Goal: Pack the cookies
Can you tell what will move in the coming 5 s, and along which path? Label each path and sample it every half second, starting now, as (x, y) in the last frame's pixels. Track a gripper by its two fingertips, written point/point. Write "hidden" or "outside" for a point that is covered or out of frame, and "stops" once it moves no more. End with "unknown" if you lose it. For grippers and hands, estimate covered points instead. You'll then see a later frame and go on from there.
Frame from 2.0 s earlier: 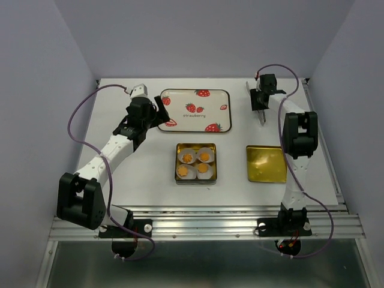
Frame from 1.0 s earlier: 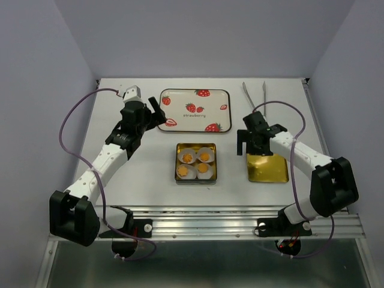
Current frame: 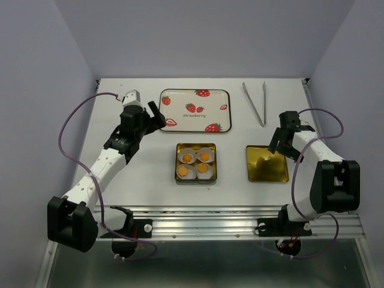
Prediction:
snowman tin lid with gold inside: (267, 164) (267, 164) (263, 158) (257, 153) (241, 138) (224, 134) (220, 132) (217, 127) (209, 121) (204, 119) (203, 122)
robot's left gripper: (145, 123)/(163, 117) (149, 120)/(168, 115) (152, 122)/(170, 117) (153, 120)/(171, 117) (190, 120)/(205, 123) (201, 124)/(213, 127) (207, 125)/(209, 125) (206, 124)/(208, 124) (194, 117)/(196, 116) (191, 117)/(193, 115) (191, 121)/(193, 119)
robot's right gripper: (276, 153)/(295, 161) (278, 160)/(293, 168) (281, 163)/(282, 164) (275, 158)/(275, 158) (258, 139)/(258, 139) (240, 133)/(240, 133) (238, 131)/(238, 131) (233, 128)/(247, 124) (209, 132)/(214, 108) (208, 149)/(207, 127) (203, 136)/(204, 126)

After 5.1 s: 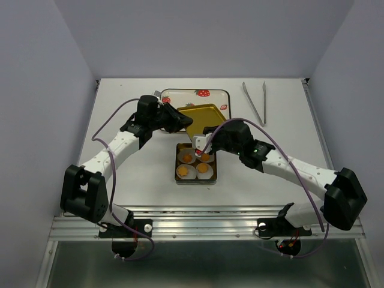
snowman tin lid with gold inside: (203, 122) (206, 117) (215, 104) (211, 125) (212, 149) (212, 152) (212, 155) (213, 158) (213, 158) (213, 158) (208, 158)
robot's left gripper: (191, 122)/(192, 120) (184, 120)/(194, 108) (159, 108)/(173, 100) (167, 122)/(181, 116) (170, 132)/(183, 127) (172, 143)/(184, 137) (174, 147)/(186, 140) (175, 149)/(188, 143) (176, 150)/(188, 143) (176, 153)/(188, 146) (176, 154)/(188, 147)
robot's right gripper: (204, 135)/(204, 128) (203, 128)/(203, 126) (221, 101)/(222, 100) (215, 125)/(215, 125) (216, 145)/(217, 146) (217, 147)/(217, 148) (220, 150)/(220, 151) (219, 154)/(219, 155) (219, 156)/(220, 159) (218, 156)/(220, 160) (212, 156)/(215, 160)

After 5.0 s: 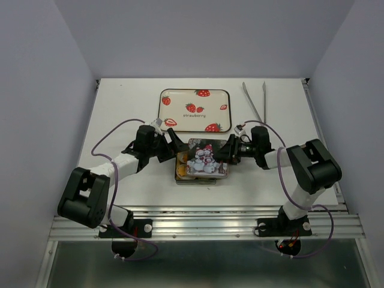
snowman tin lid with gold inside: (208, 158) (205, 158) (201, 159) (199, 160) (196, 162) (195, 162) stops
robot's left gripper: (176, 154)/(188, 147) (175, 154)/(188, 147) (174, 156)/(187, 148) (174, 156)/(186, 148) (174, 158)/(186, 150) (173, 159)/(186, 151) (171, 161)/(185, 153) (168, 160)/(182, 151) (166, 174)/(178, 165) (173, 192)/(184, 182) (176, 188)/(186, 178)
robot's right gripper: (212, 156)/(215, 160) (208, 158)/(213, 162) (204, 162)/(212, 165) (199, 166)/(211, 166) (198, 170)/(212, 168) (199, 167)/(214, 165) (200, 166)/(214, 164) (203, 159)/(218, 155) (189, 134)/(203, 126) (186, 144)/(198, 137) (187, 148)/(198, 141)

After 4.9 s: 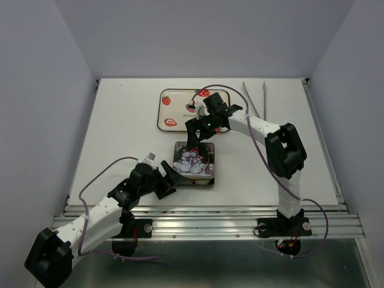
robot's left gripper: (175, 189)/(186, 179) (175, 187)/(186, 177) (175, 187)/(186, 176) (168, 175)/(180, 164) (168, 167)/(181, 159) (171, 191)/(181, 182) (174, 185)/(183, 175) (174, 182)/(183, 172) (173, 182)/(183, 173) (168, 158)/(176, 153) (182, 171)/(184, 170)
robot's right gripper: (187, 147)/(198, 140) (187, 151)/(196, 145) (187, 151)/(195, 144) (192, 142)/(204, 134) (188, 138)/(201, 131) (186, 145)/(197, 140) (185, 148)/(196, 142) (186, 152)/(196, 145) (186, 153)/(196, 145) (192, 136)/(206, 128) (192, 156)/(205, 152)

